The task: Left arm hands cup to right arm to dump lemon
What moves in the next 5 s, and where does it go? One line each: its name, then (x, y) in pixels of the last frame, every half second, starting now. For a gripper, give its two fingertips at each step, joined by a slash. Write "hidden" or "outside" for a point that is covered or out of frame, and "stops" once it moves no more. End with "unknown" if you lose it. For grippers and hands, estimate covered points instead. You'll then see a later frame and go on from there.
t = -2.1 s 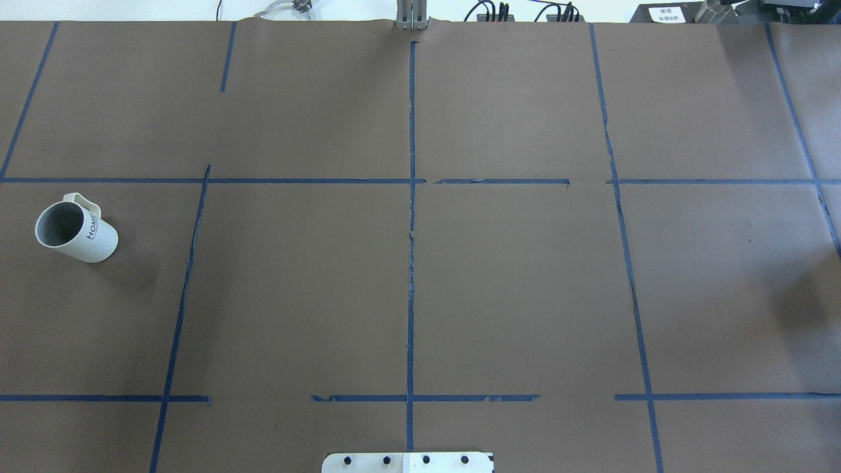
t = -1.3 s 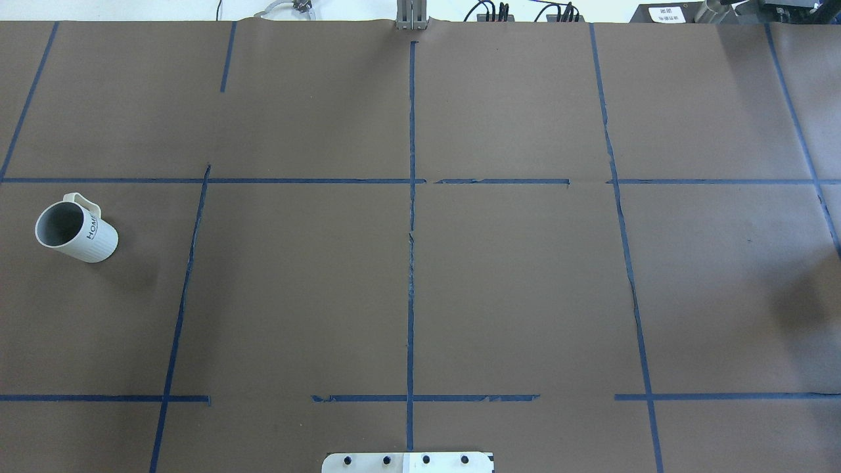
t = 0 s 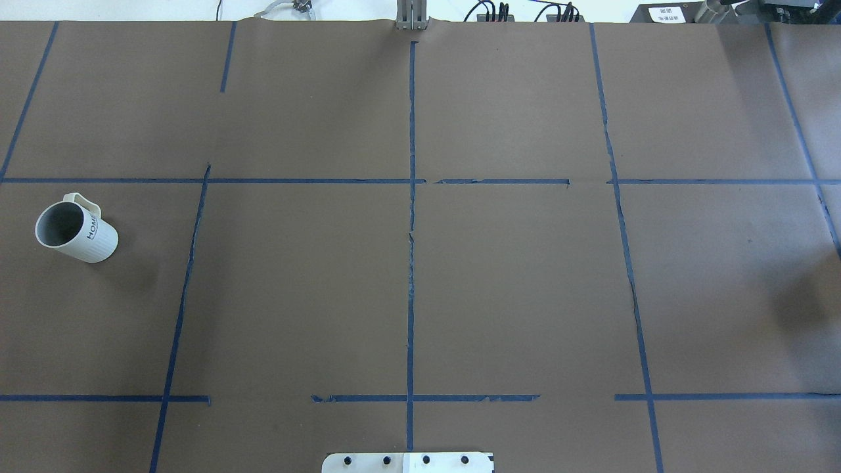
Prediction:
white mug: (78, 230) (78, 230) (78, 230) (78, 230) (91, 225) (137, 208) (184, 191) (300, 211) (376, 225) (418, 219) (454, 202)
yellow-green lemon: hidden hidden hidden hidden hidden hidden hidden hidden (378, 234) (418, 227) (453, 209)
robot's left gripper: outside outside outside/(39, 229) (2, 232)/(50, 233) (9, 236)/(51, 233) (64, 207)/(66, 206) (150, 192)/(152, 191) (270, 213)/(273, 213) (345, 225)/(348, 224) (386, 221)/(388, 221) (428, 205)/(430, 204)
robot's right gripper: outside outside outside outside outside outside outside (789, 226)/(831, 218) (718, 194)/(754, 178) (660, 177)/(695, 157) (604, 183)/(646, 159)

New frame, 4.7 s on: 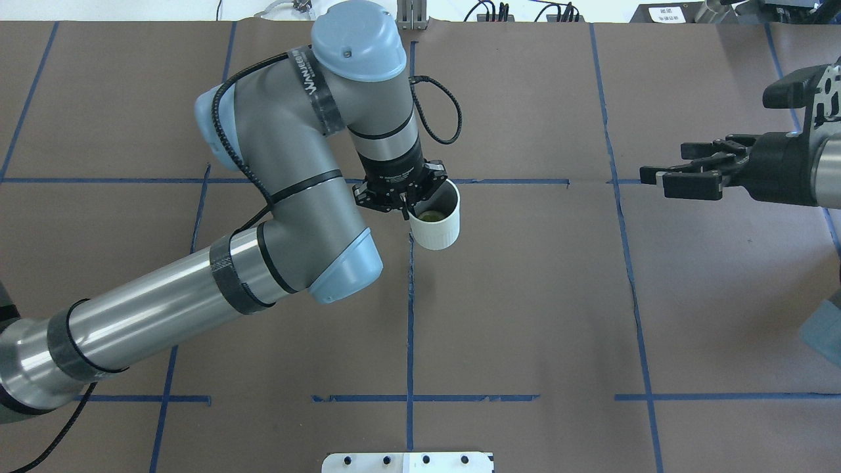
white mug: (434, 213) (469, 194) (491, 184) (500, 184) (507, 197) (510, 206) (515, 220) (522, 233) (527, 240) stops
yellow-green lemon: (434, 219) (468, 201) (490, 191) (498, 191) (505, 204) (507, 213) (512, 226) (520, 239) (524, 248) stops
robot's left gripper: (405, 214)/(408, 213) (443, 199)/(445, 198) (465, 191)/(467, 190) (472, 191)/(474, 190) (479, 206)/(481, 205) (482, 216)/(485, 215) (486, 229)/(488, 228) (492, 241)/(495, 239) (495, 253)/(497, 252) (494, 259)/(497, 257) (470, 269)/(523, 240)
robot's right gripper: (639, 175)/(677, 153) (573, 198)/(618, 173) (514, 247)/(565, 222) (502, 270)/(554, 245) (493, 266)/(545, 241) (494, 263)/(547, 239) (495, 259)/(548, 235) (497, 259)/(550, 234) (498, 259)/(550, 235) stops

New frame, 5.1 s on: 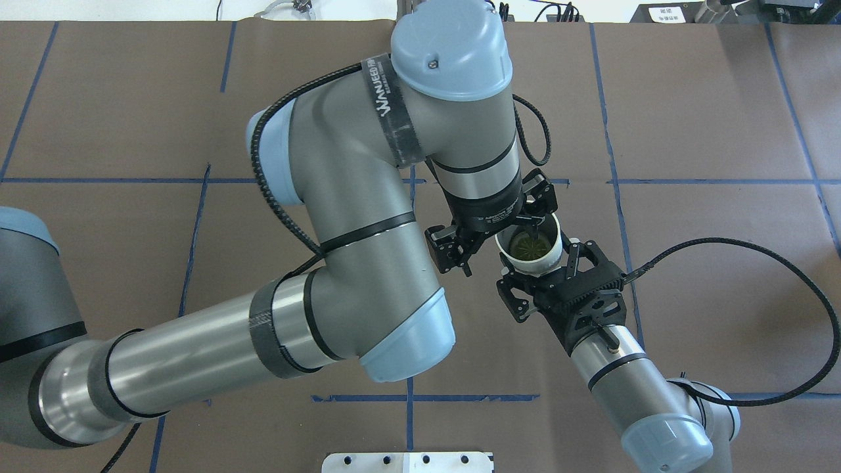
white mug: (531, 243) (560, 215) (665, 187) (789, 199) (837, 214) hidden hidden hidden hidden hidden hidden
yellow-green lemon: (530, 248) (558, 225) (660, 201) hidden hidden hidden hidden hidden hidden hidden hidden
robot's left gripper: (465, 267)/(525, 235) (426, 205)/(490, 164) (381, 189)/(442, 147) (373, 191)/(435, 149) (374, 190)/(435, 148) (372, 188)/(433, 147) (372, 186)/(433, 144) (372, 182)/(433, 140) (370, 177)/(431, 137) (368, 175)/(429, 136) (364, 177)/(424, 138)
robot's right gripper: (505, 254)/(553, 232) (527, 233)/(577, 215) (624, 205)/(673, 198) (743, 209)/(771, 213) (833, 207)/(824, 223) outside outside outside outside outside outside

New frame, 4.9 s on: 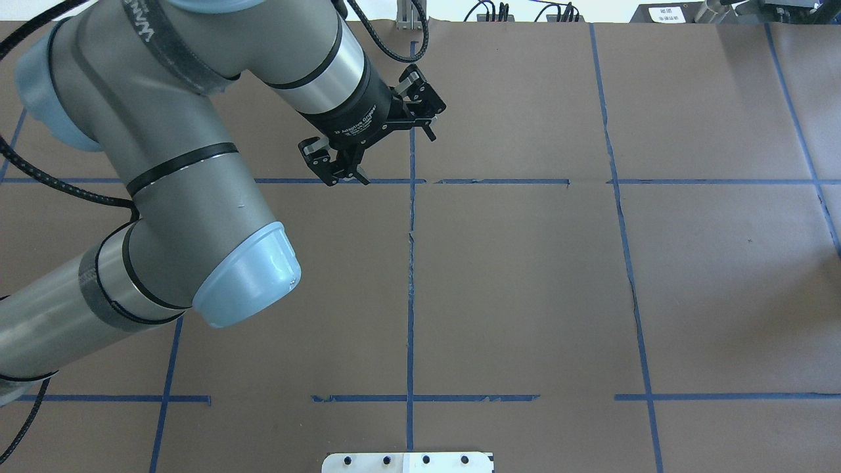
white mug: hidden hidden (811, 150) (710, 118) (596, 135) (510, 179) (481, 191) (479, 185) (478, 179) (478, 177) (452, 170)
robot's left gripper: (366, 176)/(426, 137) (360, 178)/(420, 140) (359, 180)/(418, 141) (358, 173)/(417, 134) (359, 159)/(420, 125) (394, 152)/(455, 122) (410, 192)/(471, 166) (416, 200)/(475, 176) (433, 198)/(464, 185) (445, 193)/(448, 191) (440, 176)/(444, 174)
robot's right gripper: outside outside (835, 124)/(780, 164) (678, 100)/(673, 142) (545, 142)/(590, 158) (487, 201)/(541, 197) (464, 206)/(519, 198) (453, 192)/(509, 187) (453, 191)/(509, 187) (454, 197)/(512, 191) (455, 213)/(512, 206)

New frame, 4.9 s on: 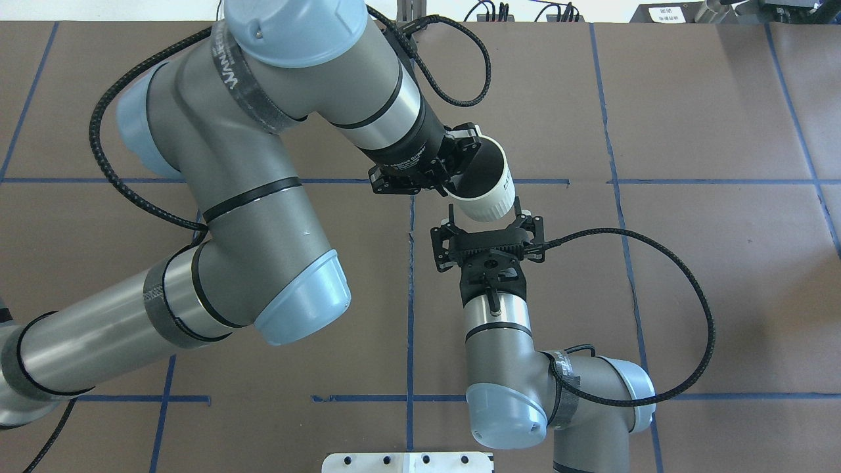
white mug: (478, 177) (386, 153) (287, 146) (175, 182) (63, 218) (69, 231) (72, 240) stops
robot's left gripper: (444, 188)/(447, 186) (389, 143)/(392, 142) (232, 147)/(235, 147) (70, 174)/(73, 175) (20, 207)/(23, 208) (25, 224)/(27, 224) (17, 227)/(37, 229) outside/(10, 191) outside outside outside
robot's right gripper: (455, 208)/(513, 201) (463, 220)/(519, 212) (514, 209)/(569, 201) (579, 189)/(634, 180) (625, 187)/(680, 182) (661, 185)/(716, 186) (700, 178)/(755, 181) (786, 183)/outside outside outside outside

